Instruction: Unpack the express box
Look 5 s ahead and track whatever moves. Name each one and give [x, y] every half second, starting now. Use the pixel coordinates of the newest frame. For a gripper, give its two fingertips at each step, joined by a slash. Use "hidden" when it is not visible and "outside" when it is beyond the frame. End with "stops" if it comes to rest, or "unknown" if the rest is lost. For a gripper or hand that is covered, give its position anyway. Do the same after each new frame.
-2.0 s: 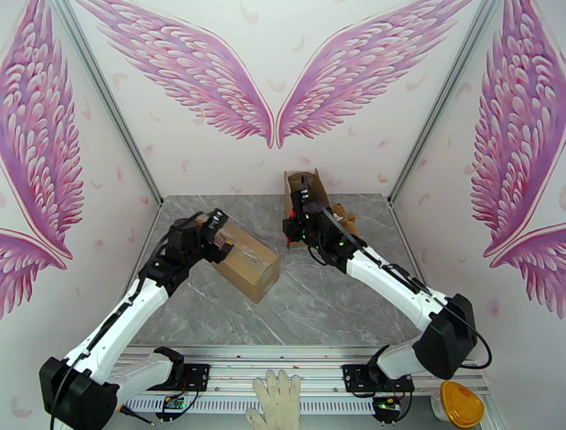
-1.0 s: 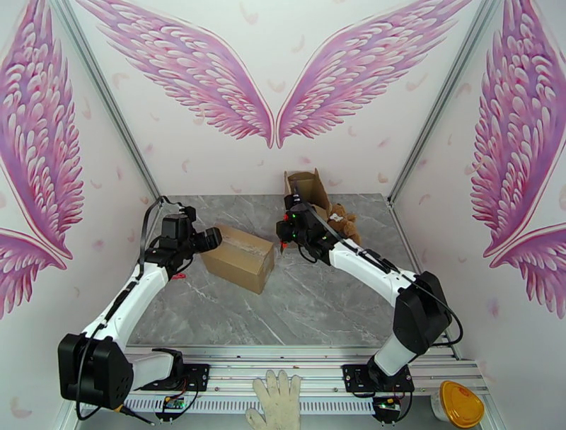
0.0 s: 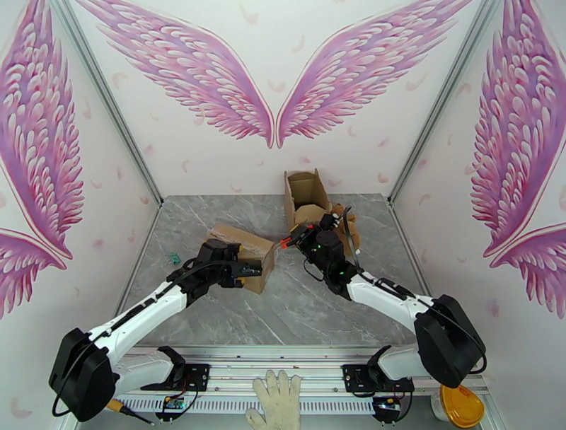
red and black utility knife: [292, 239] [293, 237] [293, 237] [293, 235] [289, 235] [290, 233] [295, 227] stops
left gripper: [242, 249]/[246, 282] [244, 246]/[247, 281] [243, 245]/[247, 279] [241, 242]/[249, 275] [245, 243]/[254, 270] stops
right gripper: [294, 234]/[298, 240] [294, 232]/[299, 239] [294, 231]/[299, 238] [294, 230]/[299, 237] [291, 230]/[296, 237] [291, 228]/[296, 235] [296, 223]/[301, 230] stops

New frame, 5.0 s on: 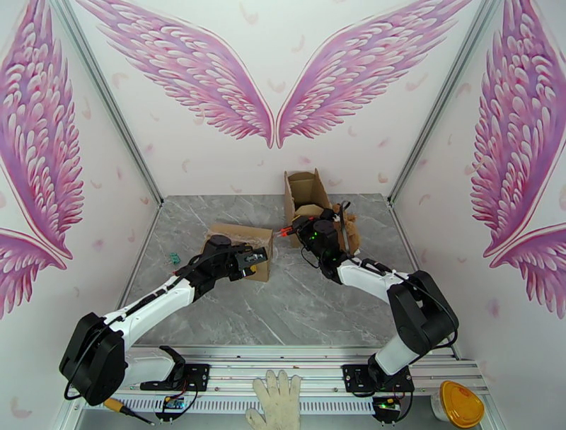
red and black utility knife: [295, 227] [294, 227] [293, 227] [293, 227] [293, 227] [291, 228] [289, 230] [293, 239] [308, 253] [323, 268] [327, 273]
left gripper: [249, 245]/[256, 269] [249, 245]/[256, 269] [249, 245]/[257, 269] [249, 245]/[257, 269] [249, 245]/[257, 269] [250, 245]/[258, 269] [251, 245]/[259, 269] [246, 242]/[256, 265] [232, 235]/[249, 254] [218, 229]/[242, 244] [216, 229]/[229, 240]
right gripper: [297, 223]/[302, 230] [295, 223]/[300, 230] [295, 223]/[299, 230] [294, 223]/[299, 230] [295, 223]/[300, 230] [293, 223]/[297, 230] [290, 226]/[294, 232] [293, 234]/[298, 240] [308, 248]/[313, 254] [323, 262]/[328, 269] [327, 268]/[333, 274]

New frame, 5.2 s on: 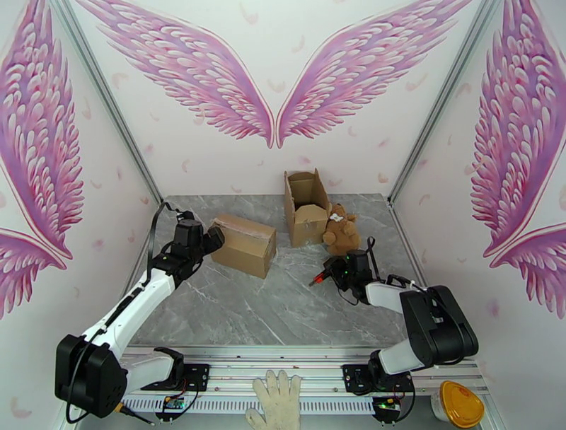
left gripper: [218, 231]/[222, 241] [227, 228]/[231, 238] [232, 225]/[235, 234] [235, 220]/[238, 229] [239, 211]/[241, 220] [242, 217]/[243, 226] [244, 226]/[245, 236] [242, 231]/[244, 238] [240, 235]/[243, 241] [232, 231]/[235, 237] [224, 223]/[226, 231]
right gripper: [326, 267]/[332, 273] [308, 239]/[313, 247] [269, 222]/[272, 231] [250, 232]/[253, 242] [247, 249]/[249, 259] [248, 246]/[250, 255] [249, 241]/[249, 250] [248, 241]/[249, 250] [247, 241]/[248, 250] [246, 240]/[247, 249] [241, 239]/[243, 247]

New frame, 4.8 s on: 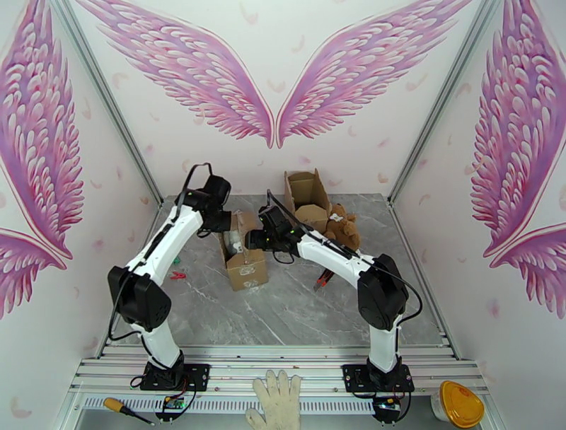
taped cardboard box: [243, 251] [241, 255] [247, 254] [252, 251] [254, 251] [254, 251] [254, 251] [255, 251] [253, 251] [250, 249] [246, 229]
white and grey plush husky: [241, 245] [241, 247] [246, 245] [252, 242] [254, 242] [254, 242] [254, 242] [255, 242] [248, 229] [248, 205] [304, 207]
left gripper: [225, 224]/[226, 232] [224, 222]/[225, 231] [224, 224]/[225, 233] [222, 225]/[224, 234] [224, 225]/[226, 233] [225, 225]/[227, 233] [225, 225]/[227, 233] [225, 225]/[227, 233] [223, 226]/[225, 235] [220, 224]/[222, 233] [225, 197]/[226, 207]
right gripper: [246, 239]/[247, 248] [234, 238]/[238, 247] [245, 241]/[249, 248] [271, 228]/[273, 237] [261, 215]/[264, 225] [234, 239]/[257, 242] [242, 244]/[264, 242] [246, 241]/[261, 239] [249, 217]/[253, 231] [256, 197]/[260, 214] [311, 204]/[314, 226]

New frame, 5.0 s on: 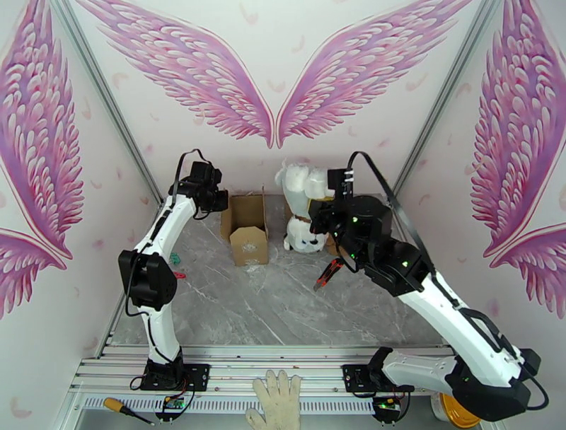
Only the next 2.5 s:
white and grey plush husky: [304, 207] [302, 238] [299, 269] stops
left gripper: [225, 197]/[226, 207] [230, 193]/[230, 203] [234, 189]/[234, 199] [216, 207]/[226, 213] [193, 230]/[215, 232] [171, 253]/[204, 251]
right gripper: [311, 204]/[314, 226] [298, 225]/[301, 243] [286, 246]/[288, 259] [298, 250]/[310, 258] [317, 249]/[340, 253] [336, 248]/[370, 247]

